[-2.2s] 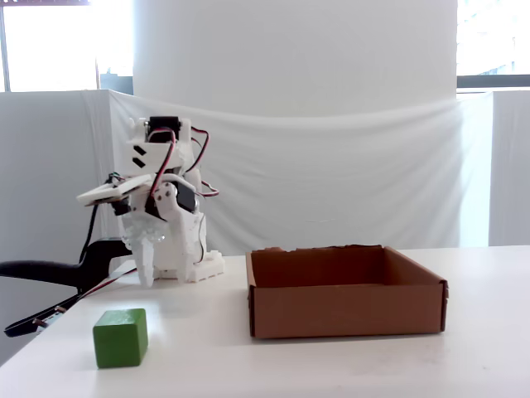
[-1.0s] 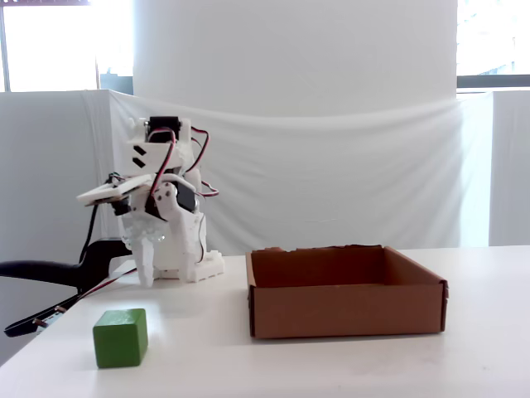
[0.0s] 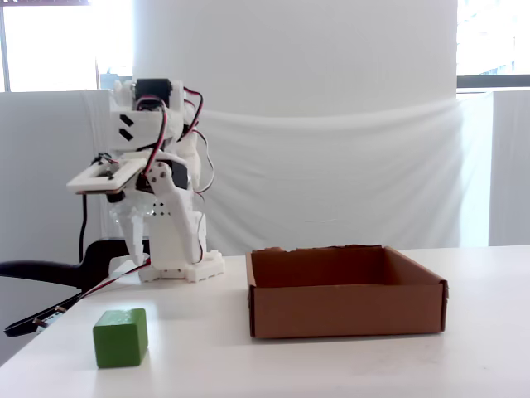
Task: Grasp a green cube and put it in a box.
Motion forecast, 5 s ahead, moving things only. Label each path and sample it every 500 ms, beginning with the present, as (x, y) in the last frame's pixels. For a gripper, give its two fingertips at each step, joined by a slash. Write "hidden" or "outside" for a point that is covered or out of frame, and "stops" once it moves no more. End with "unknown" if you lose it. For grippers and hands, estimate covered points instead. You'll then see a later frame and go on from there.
green cube: (121, 337) (121, 337) (121, 337) (121, 337) (121, 337) (121, 337) (119, 338) (123, 323) (128, 308) (176, 281) (264, 238)
white robot gripper: (138, 265)/(196, 262) (112, 277)/(182, 273) (86, 289)/(168, 284) (69, 308)/(157, 303) (70, 332)/(152, 331) (87, 341)/(152, 342) (89, 347)/(147, 351) (96, 323)/(151, 326) (103, 299)/(156, 302) (152, 268)/(205, 269) (239, 228)/(289, 225)

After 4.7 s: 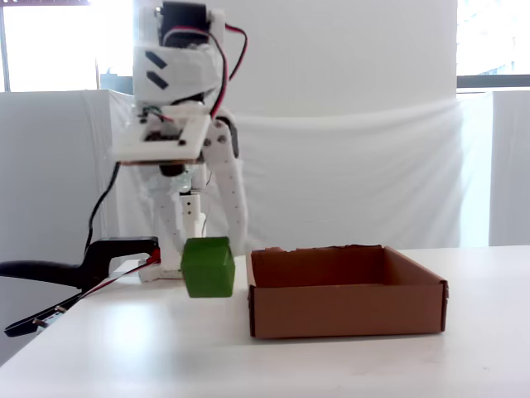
green cube: (208, 267) (301, 218) (303, 278) (296, 291) stops
white robot gripper: (182, 254)/(237, 255) (277, 211)/(323, 205) (280, 273)/(322, 268) (277, 286)/(325, 280) (218, 278)/(261, 275) (160, 269)/(198, 269) (139, 279)/(173, 279) (142, 295)/(173, 295) (139, 292)/(172, 292) (142, 289)/(175, 287) (149, 288)/(182, 284)

